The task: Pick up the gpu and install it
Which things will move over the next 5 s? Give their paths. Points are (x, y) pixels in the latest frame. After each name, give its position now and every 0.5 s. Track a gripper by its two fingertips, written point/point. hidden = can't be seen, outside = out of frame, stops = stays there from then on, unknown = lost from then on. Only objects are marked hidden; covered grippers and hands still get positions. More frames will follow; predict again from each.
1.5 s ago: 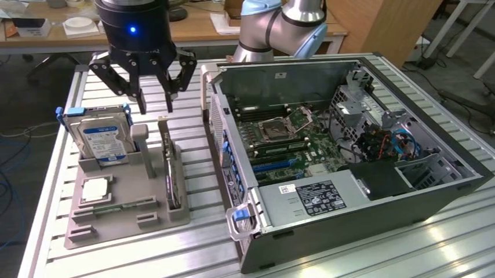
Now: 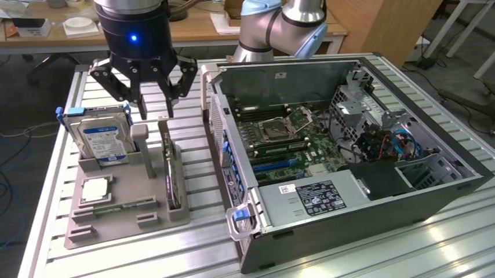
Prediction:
gripper: (170, 116)/(146, 118) (170, 117)/(146, 119) (170, 118)/(146, 120) (170, 119)/(146, 121) (170, 120)/(146, 122) (170, 121)/(146, 123) (170, 123)/(146, 125) (170, 125)/(147, 127) (171, 127)/(147, 129) (170, 128)/(147, 131) (171, 130)/(147, 134)

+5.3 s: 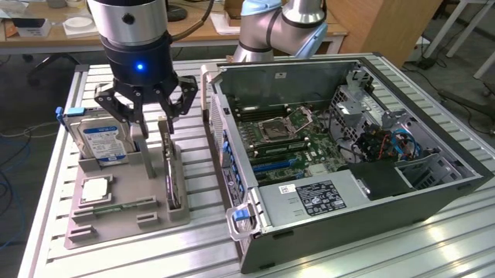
gripper: (171, 133)/(147, 136) (171, 136)/(148, 140) (171, 138)/(148, 142) (172, 140)/(149, 143) (172, 141)/(149, 145) (172, 143)/(150, 147) (172, 144)/(150, 148) (173, 145)/(150, 149) (173, 146)/(151, 150) stops

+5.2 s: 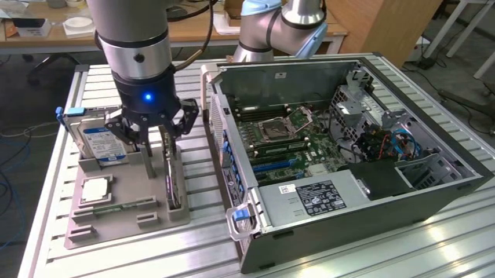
gripper: (173, 151)/(152, 155) (173, 152)/(152, 157) (174, 153)/(152, 158) (175, 155)/(153, 159) (176, 158)/(155, 162) (177, 162)/(156, 166) (178, 167)/(157, 170) (178, 169)/(158, 173) (178, 171)/(158, 174) (179, 173)/(159, 176) (179, 174)/(159, 178)

